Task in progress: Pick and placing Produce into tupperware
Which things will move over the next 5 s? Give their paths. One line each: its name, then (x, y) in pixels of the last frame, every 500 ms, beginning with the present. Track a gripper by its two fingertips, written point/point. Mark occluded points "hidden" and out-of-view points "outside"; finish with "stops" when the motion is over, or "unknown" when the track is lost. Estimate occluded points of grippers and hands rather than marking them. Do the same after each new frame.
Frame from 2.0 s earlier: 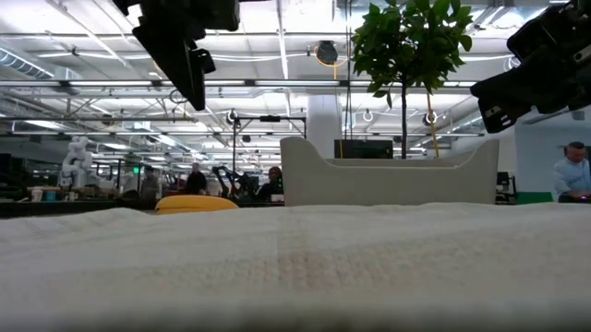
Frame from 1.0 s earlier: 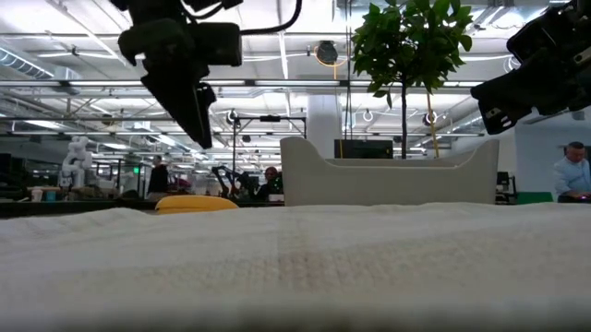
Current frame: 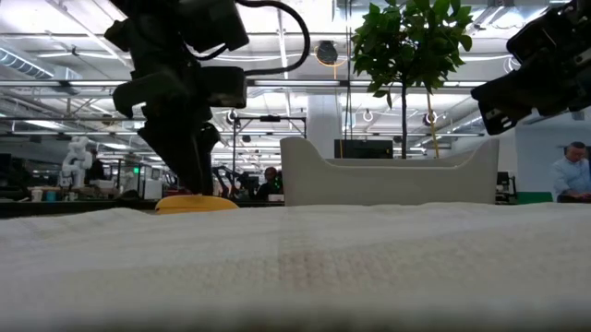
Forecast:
yellow banana: (197, 207) (199, 207) (199, 207) (200, 207) (207, 201) (227, 170) (260, 124) (295, 86) (323, 58) (351, 70) (361, 110)
robot's left gripper: (211, 197)/(200, 194) (205, 219)/(193, 220) (206, 223)/(193, 226) (210, 222)/(197, 224) (211, 219)/(201, 221) (231, 178)/(222, 179) (265, 132)/(260, 129) (300, 95)/(298, 87) (330, 65)/(328, 54) (359, 75)/(357, 66) (368, 119)/(365, 112)

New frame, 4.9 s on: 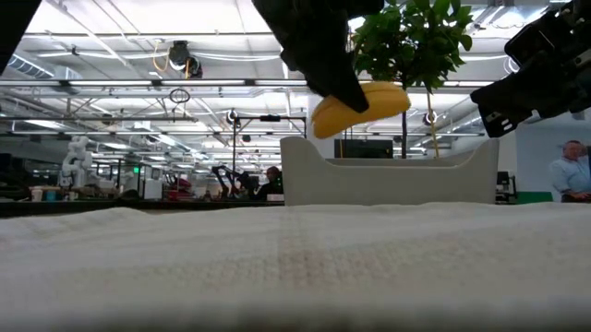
yellow banana: (360, 105) (364, 132) (368, 136) (365, 153) (367, 165) hidden hidden hidden hidden hidden hidden
grey plastic bin: (390, 183) (390, 183) (390, 183) (390, 183) (390, 183) (386, 183) (382, 183) (378, 183) (374, 183) (371, 183) (368, 183)
robot's left gripper: (365, 113)/(362, 105) (368, 140)/(366, 134) (374, 141)/(374, 134) (369, 162)/(369, 155) (360, 173)/(359, 168) (360, 195)/(359, 192) (361, 198)/(358, 195) (362, 198)/(359, 194) (363, 198)/(358, 196) (353, 200)/(349, 203) (343, 199)/(339, 201)

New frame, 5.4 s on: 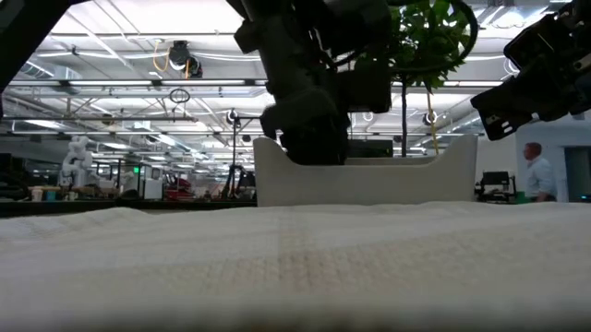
robot's left gripper: (345, 211)/(341, 214) (347, 212)/(342, 215) (348, 195)/(341, 197) (342, 129)/(336, 129) (332, 89)/(332, 89) (294, 60)/(294, 60) (262, 117)/(262, 117) (255, 152)/(255, 152) (262, 178)/(262, 178) (268, 174)/(268, 174) (266, 174)/(266, 174)
robot's right gripper: (474, 110)/(474, 110) (474, 110)/(474, 110) (474, 110)/(474, 110) (474, 110)/(474, 110) (474, 110)/(474, 110) (474, 109)/(474, 109) (474, 109)/(474, 109) (476, 132)/(476, 132) (475, 139)/(475, 139) (463, 151)/(463, 151) (449, 162)/(449, 162)

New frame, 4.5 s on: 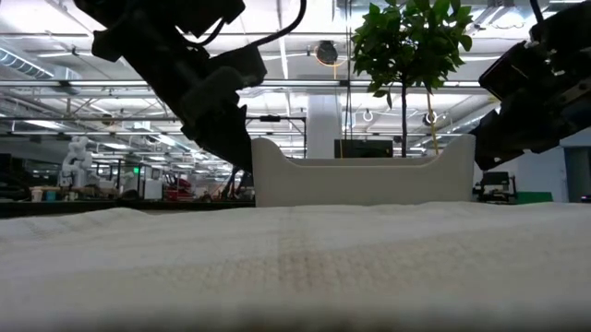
robot's left gripper: (268, 174)/(268, 174) (266, 174)/(266, 174) (266, 172)/(266, 172) (265, 172)/(265, 172) (259, 172)/(259, 172) (236, 168)/(236, 168) (229, 104)/(229, 104) (202, 70)/(202, 70) (173, 86)/(173, 86) (167, 90)/(167, 90) (151, 94)/(151, 94)
robot's right gripper: (463, 151)/(463, 151) (449, 162)/(449, 162) (441, 164)/(441, 164) (440, 162)/(440, 162) (441, 164)/(441, 164) (449, 177)/(449, 177) (452, 161)/(452, 162) (456, 139)/(456, 139) (450, 110)/(450, 110) (454, 96)/(454, 96) (469, 82)/(469, 82)

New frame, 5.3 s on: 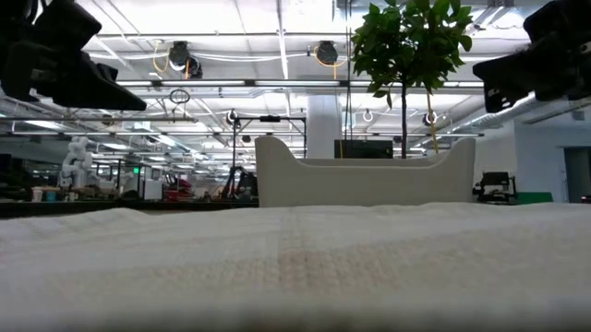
robot's left gripper: (145, 105)/(145, 105) (138, 115)/(138, 115) stops
robot's right gripper: (474, 78)/(474, 78) (474, 86)/(474, 86) (475, 79)/(475, 79) (476, 83)/(476, 83) (476, 84)/(476, 84) (475, 88)/(475, 88) (456, 81)/(456, 81) (452, 93)/(452, 93) (442, 110)/(442, 110) (424, 119)/(424, 119) (413, 129)/(413, 129)

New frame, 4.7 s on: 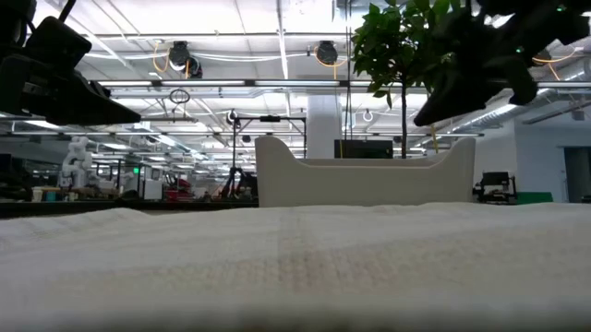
robot's right gripper: (416, 121)/(416, 121) (418, 133)/(418, 133) (414, 136)/(414, 136) (402, 150)/(402, 150) (386, 157)/(386, 157) (386, 175)/(386, 175) (379, 178)/(379, 178) (383, 184)/(382, 184) (396, 190)/(374, 184) (393, 190)/(366, 180) (403, 197)/(376, 188)

